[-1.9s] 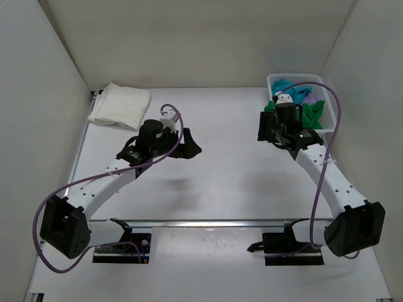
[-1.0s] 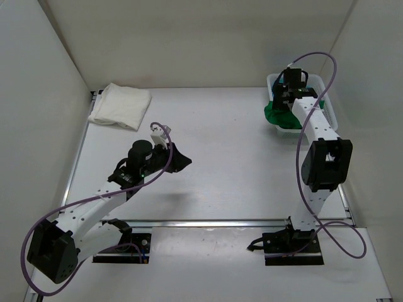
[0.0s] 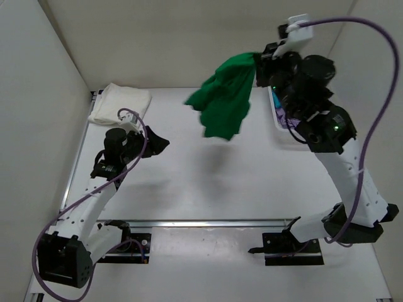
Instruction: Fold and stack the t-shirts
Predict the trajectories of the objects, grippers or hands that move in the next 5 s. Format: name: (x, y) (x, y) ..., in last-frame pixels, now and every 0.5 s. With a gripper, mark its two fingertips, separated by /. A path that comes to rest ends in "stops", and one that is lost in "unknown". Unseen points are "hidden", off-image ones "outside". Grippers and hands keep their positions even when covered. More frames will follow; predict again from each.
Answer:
green t-shirt: (224, 96) (213, 181) (213, 192) (213, 192) (213, 192) (214, 192) (219, 179) (225, 162) (222, 170) stops
robot's left gripper: (159, 143)/(169, 141) (145, 145)/(155, 142) (169, 173)/(181, 175) (158, 191)/(171, 189) (167, 188)/(176, 187) (172, 180)/(172, 180) (154, 109)/(154, 109) (166, 173)/(176, 171) (157, 174)/(160, 173) (141, 148)/(148, 142) (136, 129)/(144, 123)
robot's right gripper: (255, 54)/(258, 53) (258, 138)/(274, 138) (240, 188)/(251, 185) (243, 175)/(255, 177) (240, 174)/(248, 176) (238, 166)/(239, 166) (221, 106)/(223, 105) (267, 91)/(269, 92) (227, 134)/(229, 134) (183, 171)/(192, 162) (167, 167)/(175, 156)

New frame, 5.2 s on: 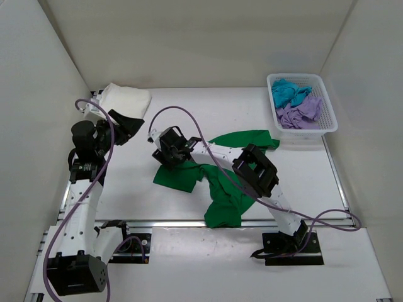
green t-shirt: (220, 173) (224, 171) (223, 143) (220, 131) (220, 155) (220, 155) (212, 152) (200, 146) (193, 133) (204, 154) (205, 157)
robot's left gripper: (135, 125)/(142, 120) (138, 125)/(146, 121) (154, 157)/(164, 152) (159, 152)/(171, 148) (170, 167)/(180, 165) (175, 166)/(183, 164) (180, 164)/(180, 164) (147, 115)/(147, 115) (96, 53)/(96, 53) (138, 120)/(138, 120) (155, 96)/(155, 96)
robot's right gripper: (165, 166)/(171, 158) (190, 142)/(191, 141) (210, 54)/(212, 53) (261, 99)/(263, 99) (264, 147)/(265, 147) (262, 150)/(263, 150) (260, 151)/(261, 151) (261, 113)/(262, 113) (262, 73)/(265, 72) (269, 100)/(271, 101) (250, 88)/(253, 88)

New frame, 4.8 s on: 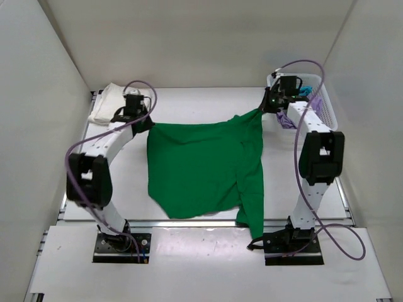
green t-shirt: (208, 167) (202, 146) (201, 147) (202, 147) (205, 146) stops
robot's left gripper: (150, 125)/(150, 125) (144, 82)/(161, 76) (143, 154)/(146, 152) (147, 170)/(153, 166) (159, 138)/(166, 137) (149, 165)/(151, 164) (169, 148)/(176, 143) (173, 147)/(178, 142) (175, 146)/(176, 145) (173, 132)/(173, 132) (167, 146)/(167, 146)
robot's right gripper: (258, 109)/(259, 109) (244, 70)/(261, 71) (213, 108)/(214, 107) (234, 173)/(241, 170) (236, 202)/(244, 200) (233, 202)/(239, 200) (234, 203)/(237, 202) (233, 203)/(237, 201) (233, 202)/(238, 200) (234, 219)/(241, 215) (230, 219)/(237, 215)

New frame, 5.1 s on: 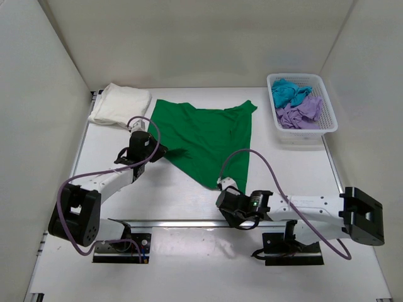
green t-shirt: (206, 145) (206, 145) (205, 144) (199, 129) (202, 116) (202, 98) (203, 79) (201, 133) stops
robot's left gripper: (166, 148)/(166, 148) (164, 146)/(164, 146) (159, 144)/(159, 144) (120, 89)/(120, 89) (109, 67)/(109, 67) (135, 62)/(135, 62) (125, 84)/(125, 84) (136, 145)/(136, 145) (136, 173)/(136, 173) (134, 156)/(134, 156) (136, 151)/(136, 151)
robot's right gripper: (229, 220)/(236, 216) (231, 218)/(237, 215) (234, 206)/(235, 206) (279, 94)/(281, 94) (289, 39)/(291, 39) (264, 46)/(266, 46) (277, 36)/(279, 36) (268, 156)/(270, 156) (263, 177)/(265, 177) (270, 154)/(271, 154) (263, 129)/(265, 129)

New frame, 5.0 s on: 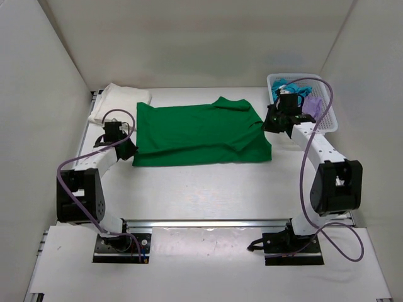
green t-shirt: (201, 134) (201, 133) (201, 133) (201, 133) (201, 133) (201, 135) (202, 147) (202, 151) stops
robot's left gripper: (136, 151)/(136, 151) (135, 152)/(135, 152) (126, 154)/(134, 147) (132, 168)/(139, 161) (136, 162)/(139, 158) (138, 160)/(138, 160) (130, 170)/(130, 170) (129, 165)/(130, 164) (152, 169)/(152, 169) (151, 171)/(151, 171) (150, 172)/(150, 172)
robot's right gripper: (262, 127)/(264, 128) (254, 118)/(255, 119) (249, 112)/(256, 112) (261, 149)/(264, 150) (268, 154)/(273, 160) (267, 153)/(268, 154) (277, 174)/(277, 175) (271, 173)/(274, 176) (239, 170)/(240, 171) (233, 166)/(239, 167) (233, 158)/(235, 159)

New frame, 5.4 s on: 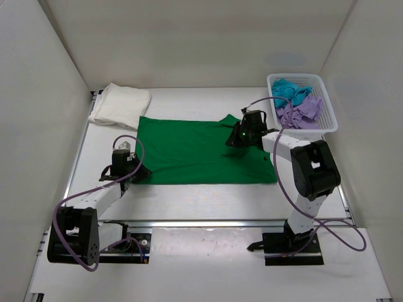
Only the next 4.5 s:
robot's left gripper: (151, 172)/(151, 172) (149, 165)/(149, 165) (142, 126)/(145, 124) (140, 112)/(144, 109) (139, 114)/(143, 112) (138, 118)/(142, 117) (140, 119)/(140, 119) (140, 116)/(140, 116) stops
robot's right gripper: (225, 144)/(228, 144) (230, 138)/(232, 138) (234, 113)/(235, 113) (233, 119)/(234, 120) (237, 115)/(239, 116) (238, 116)/(241, 117) (242, 115)/(247, 116) (249, 112)/(254, 113) (250, 114)/(254, 115) (268, 103)/(274, 104)

